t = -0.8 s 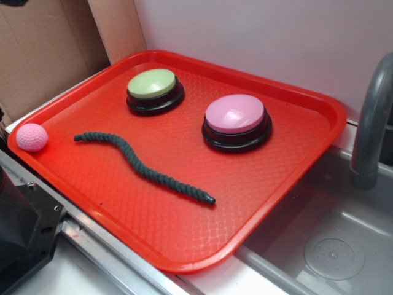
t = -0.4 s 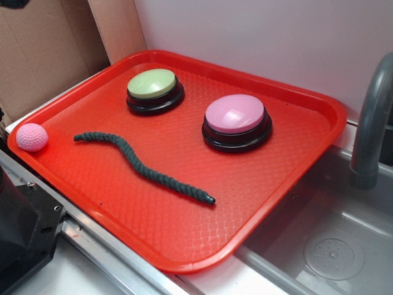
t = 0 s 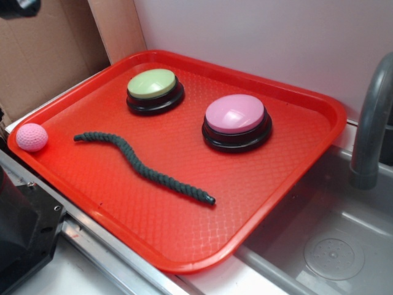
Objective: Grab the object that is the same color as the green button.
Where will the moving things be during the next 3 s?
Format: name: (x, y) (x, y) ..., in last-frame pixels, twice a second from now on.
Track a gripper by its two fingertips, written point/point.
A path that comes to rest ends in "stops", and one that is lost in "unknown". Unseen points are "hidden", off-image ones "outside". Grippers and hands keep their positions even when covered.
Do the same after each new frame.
dark green rope: (142, 169) (142, 169) (142, 169) (142, 169) (142, 169) (131, 164) (112, 156)
robot's right gripper: outside/(25, 12) (16, 70)/(71, 61) (79, 111)/(127, 100) (96, 144)/(141, 133) (108, 153)/(145, 144) (118, 150)/(137, 145) (109, 126)/(122, 125)

